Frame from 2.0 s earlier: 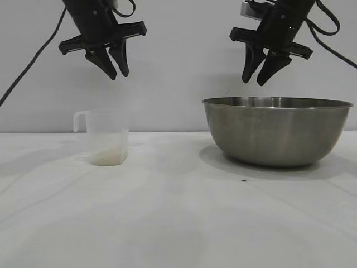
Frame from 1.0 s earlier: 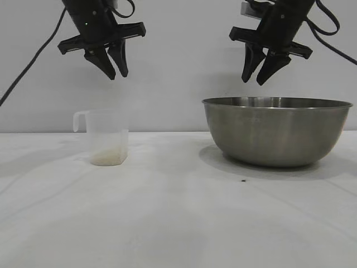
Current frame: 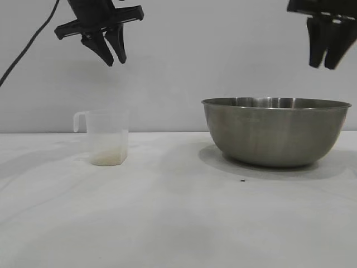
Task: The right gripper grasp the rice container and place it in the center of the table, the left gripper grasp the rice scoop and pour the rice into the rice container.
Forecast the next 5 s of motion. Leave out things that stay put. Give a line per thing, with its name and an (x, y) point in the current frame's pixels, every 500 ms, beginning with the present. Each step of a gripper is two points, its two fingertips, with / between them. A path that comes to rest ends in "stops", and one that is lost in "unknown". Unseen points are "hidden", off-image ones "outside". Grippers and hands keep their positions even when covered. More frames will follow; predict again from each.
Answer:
stainless steel bowl: (277, 131) (276, 131) (276, 131) (252, 138) (231, 148) (234, 151) stops
left gripper: (110, 65)/(123, 63) (109, 65)/(122, 62) (108, 65)/(121, 62) (107, 66)/(120, 63) (107, 66)/(120, 64) (106, 67)/(119, 64) (105, 67)/(118, 64) (97, 58)/(110, 56) (92, 53)/(105, 51) (87, 46)/(100, 44) (69, 33)/(83, 31)
right gripper: (315, 67)/(330, 69) (321, 92)/(334, 94) (328, 118)/(337, 119) (307, 130)/(315, 131) (286, 126)/(296, 127) (289, 93)/(306, 95) (297, 49)/(320, 53) outside outside outside outside

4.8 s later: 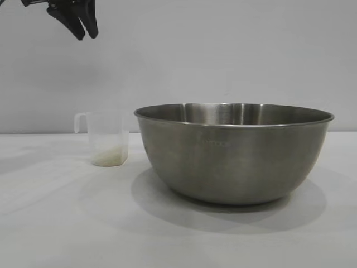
clear plastic measuring cup: (105, 137) (105, 137) (105, 137) (105, 137) (105, 137) (105, 137) (104, 137) (109, 110) (143, 68) (182, 66) (202, 78)
left gripper: (80, 39)/(94, 37) (57, 26)/(72, 24) (36, 49)/(52, 47) (44, 91)/(54, 84) (54, 129)/(60, 117) (74, 141)/(84, 132) (92, 128)/(99, 122) (105, 96)/(110, 92) (136, 50)/(143, 45) (188, 39)/(194, 33) (226, 49)/(231, 41)

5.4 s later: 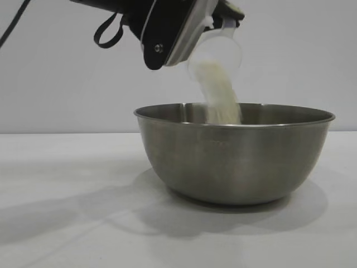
clear plastic measuring cup: (215, 56) (205, 57) (196, 59) (160, 77) (108, 107) (55, 136) (32, 149) stops
left gripper: (237, 24)/(243, 16) (216, 34)/(222, 27) (195, 45)/(200, 38) (152, 69)/(158, 62) (96, 103)/(103, 95) (39, 136)/(47, 128) (4, 167)/(13, 149) outside outside outside outside

